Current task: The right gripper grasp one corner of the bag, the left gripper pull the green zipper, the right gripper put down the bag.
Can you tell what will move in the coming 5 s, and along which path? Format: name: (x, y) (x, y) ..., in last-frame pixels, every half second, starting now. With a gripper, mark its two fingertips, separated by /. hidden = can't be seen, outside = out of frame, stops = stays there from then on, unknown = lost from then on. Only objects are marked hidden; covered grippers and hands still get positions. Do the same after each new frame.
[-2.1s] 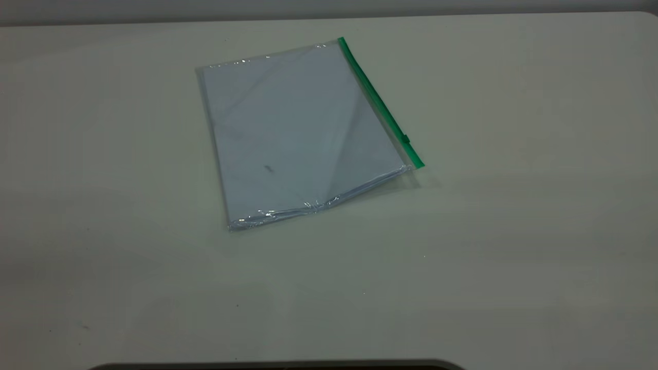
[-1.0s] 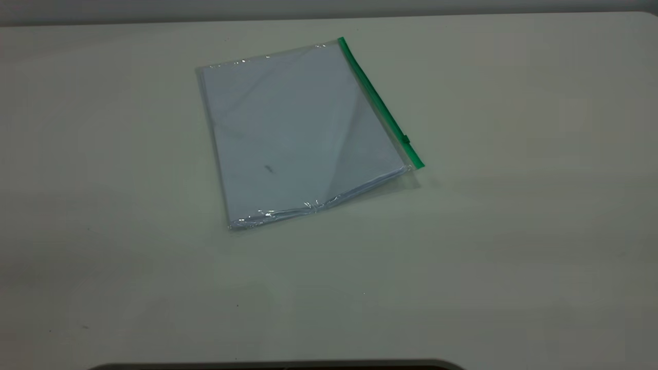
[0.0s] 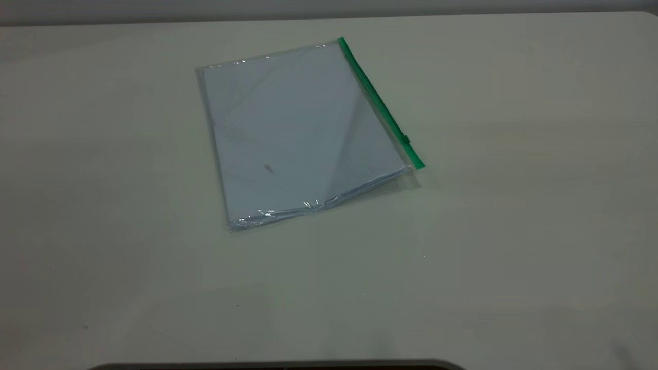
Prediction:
clear bag with green zipper: (300, 134) (300, 134) (300, 134) (300, 134) (300, 134) (299, 134) (305, 184) (321, 145) (298, 151) stops
green zipper slider: (406, 140) (406, 140) (406, 140) (406, 140) (405, 138) (404, 137) (419, 149) (384, 45) (351, 40) stops
robot's left gripper: outside outside outside outside outside outside outside outside outside (339, 26)/(345, 36) (360, 37)/(366, 46)
robot's right gripper: outside (625, 52)/outside (434, 132)/(465, 141) (403, 137)/(425, 153) (388, 148)/(410, 163) (383, 159)/(391, 164) (411, 190)/(412, 190) (409, 53)/(411, 53) (367, 69)/(368, 69) stops

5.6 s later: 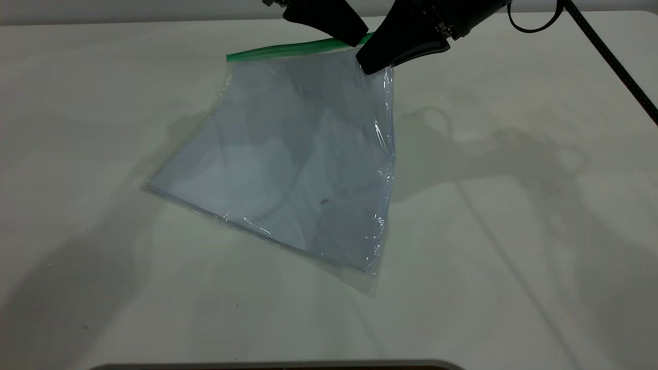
clear bag with green zipper: (296, 152) (321, 144) (347, 137) (354, 129) (367, 139) (362, 135) (357, 130) (359, 139) (359, 158) (348, 174) (347, 177)
green zipper slider: (353, 39) (350, 32) (347, 25) (312, 40) (282, 83) (252, 89) (222, 95) (222, 106) (233, 117) stops
robot's left gripper: (361, 38)/(364, 42) (366, 28)/(368, 30) (349, 28)/(351, 30) (309, 39)/(310, 41) (281, 85)/(282, 88) (239, 95)/(240, 98) (211, 97)/(213, 100) (218, 84)/(222, 88) (227, 26)/(240, 36) outside outside
robot's right gripper: (366, 62)/(367, 63) (384, 39)/(385, 39) (402, 9)/(402, 10) outside outside outside outside outside (408, 52)/(409, 52) (420, 72)/(439, 72) outside

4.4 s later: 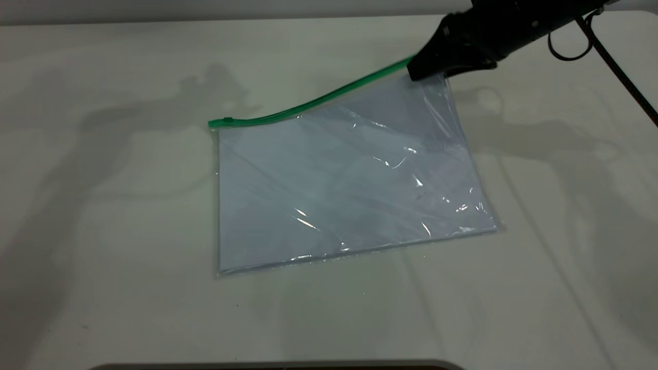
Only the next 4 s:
robot's right gripper: (414, 71)/(431, 72) outside outside stops

